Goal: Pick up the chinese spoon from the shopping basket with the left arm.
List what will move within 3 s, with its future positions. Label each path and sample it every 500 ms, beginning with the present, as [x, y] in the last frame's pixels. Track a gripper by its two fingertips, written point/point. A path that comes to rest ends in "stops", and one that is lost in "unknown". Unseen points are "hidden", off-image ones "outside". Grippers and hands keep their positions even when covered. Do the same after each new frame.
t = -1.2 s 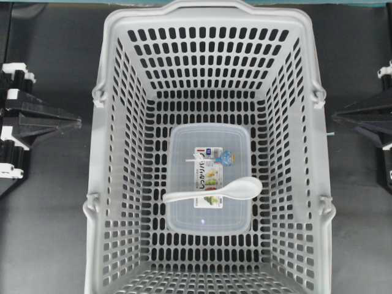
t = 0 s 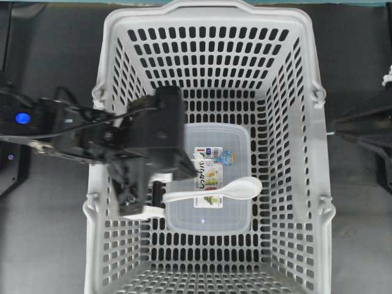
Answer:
white chinese spoon: [218, 190] [218, 190] [218, 190] [218, 191] [220, 189] [227, 178] [228, 174]
robot's left gripper: [197, 172]/[196, 176] [209, 168]/[208, 197] [215, 172]/[213, 214] [209, 177]/[208, 211] [214, 186]/[213, 196] [210, 164]/[209, 176] [210, 165]/[209, 177]
robot's right gripper: [354, 134]/[351, 109] [356, 148]/[350, 98] [356, 148]/[350, 98] [356, 148]/[351, 98] [359, 148]/[353, 98] [373, 144]/[366, 93] [378, 143]/[371, 90]

